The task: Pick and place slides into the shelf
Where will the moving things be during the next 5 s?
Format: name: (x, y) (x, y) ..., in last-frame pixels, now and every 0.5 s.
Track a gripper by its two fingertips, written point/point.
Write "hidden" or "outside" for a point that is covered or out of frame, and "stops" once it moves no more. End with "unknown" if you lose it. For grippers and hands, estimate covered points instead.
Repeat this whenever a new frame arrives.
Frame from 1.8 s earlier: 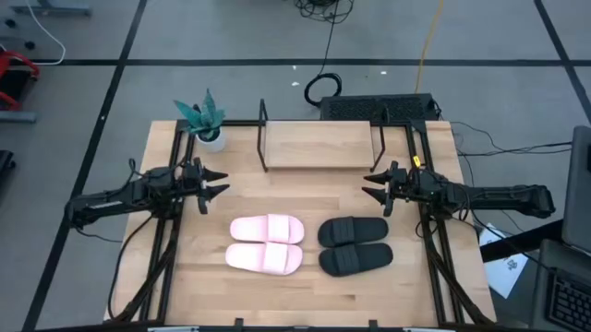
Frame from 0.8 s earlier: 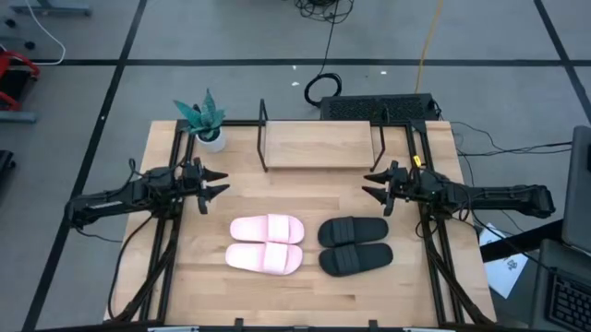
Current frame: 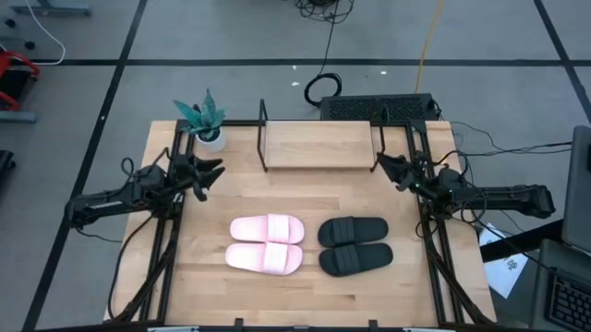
pink slide sandal: (268, 229) (268, 229) (268, 229) (268, 229) (268, 229) (268, 229) (268, 229) (268, 229) (268, 229) (270, 224) (275, 195)
robot's left gripper: (224, 161)/(226, 169) (220, 163)/(219, 169) (235, 197)/(231, 204) (245, 225)/(243, 232) (257, 234)/(258, 242) (266, 234)/(270, 237) (266, 225)/(271, 228) (266, 225)/(272, 227) (272, 226)/(278, 227) (280, 224)/(281, 224) (279, 195)/(279, 195)
robot's right gripper: (375, 160)/(375, 157) (380, 162)/(377, 157) (366, 194)/(359, 188) (340, 220)/(335, 214) (336, 215)/(332, 208) (336, 217)/(332, 209) (340, 223)/(334, 215) (340, 222)/(334, 214) (339, 222)/(334, 214) (339, 223)/(334, 214) (346, 218)/(340, 208)

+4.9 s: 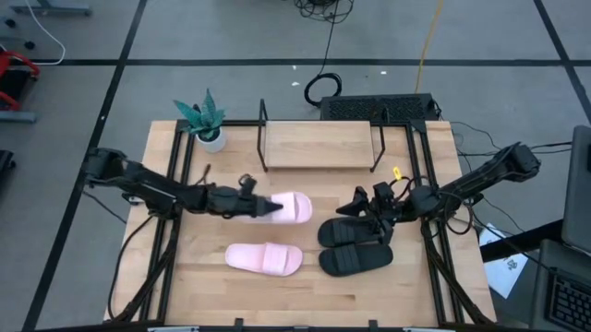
pink slide sandal: (275, 207) (272, 147) (303, 119) (299, 118) (292, 115) (290, 116) (288, 121) (286, 127) (283, 133) (283, 138) (284, 139)
robot's left gripper: (283, 206)/(283, 206) (269, 145)/(269, 145) (306, 113)/(306, 113) (299, 113)/(299, 113) (293, 106)/(293, 106) (296, 108)/(296, 108) (296, 111)/(296, 111) (292, 117)/(292, 117) (287, 120)/(287, 120) (289, 125)/(289, 125) (291, 126)/(291, 126)
robot's right gripper: (343, 220)/(338, 211) (379, 184)/(374, 171) (410, 167)/(405, 153) (422, 161)/(416, 147) (425, 159)/(420, 145) (424, 160)/(418, 146) (422, 161)/(417, 147) stops

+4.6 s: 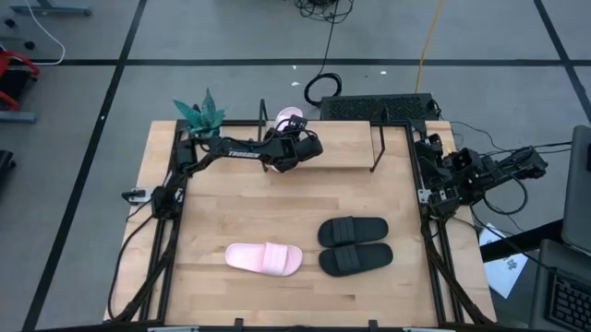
pink slide sandal: (284, 139) (284, 139) (284, 139) (285, 138) (287, 137) (288, 136) (291, 136) (295, 136) (297, 137) stops
robot's left gripper: (290, 125)/(290, 125) (291, 127)/(291, 127) (289, 128)/(289, 128) (290, 128)/(292, 126) (292, 128)/(294, 123) (294, 122)/(297, 116) (297, 122)/(300, 116) (300, 126)/(303, 120) stops

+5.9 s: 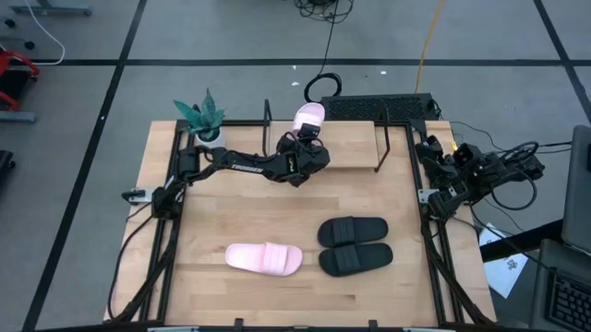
robot's left gripper: (306, 125)/(307, 123) (307, 125)/(308, 123) (305, 126)/(305, 124) (301, 127)/(301, 125) (300, 131)/(300, 129) (300, 129)/(301, 126) (295, 131)/(295, 128) (294, 133)/(295, 126) (295, 133)/(296, 124) (295, 133)/(296, 121) (294, 132)/(295, 119)
robot's right gripper: (423, 158)/(416, 147) (423, 158)/(416, 147) (424, 165)/(416, 153) (425, 166)/(416, 154) (430, 164)/(421, 153) (442, 159)/(431, 147) (443, 157)/(434, 145) (443, 157)/(434, 145) (443, 157)/(434, 145) (450, 154)/(439, 142) (449, 154)/(438, 143)

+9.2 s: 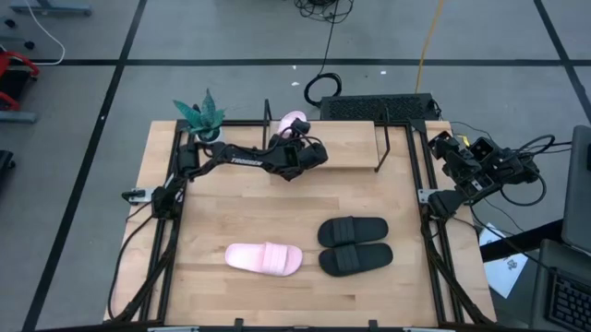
robot's left gripper: (292, 132)/(298, 118) (294, 135)/(299, 121) (297, 137)/(302, 125) (287, 136)/(298, 126) (240, 143)/(256, 142) (217, 151)/(231, 159) (214, 147)/(230, 154) (214, 139)/(231, 145) stops
robot's right gripper: (448, 152)/(438, 141) (448, 152)/(438, 141) (448, 152)/(438, 141) (409, 176)/(401, 166) (343, 192)/(342, 179) (295, 176)/(300, 164) (295, 141)/(300, 130) (291, 145)/(294, 135) (295, 140)/(298, 130) stops

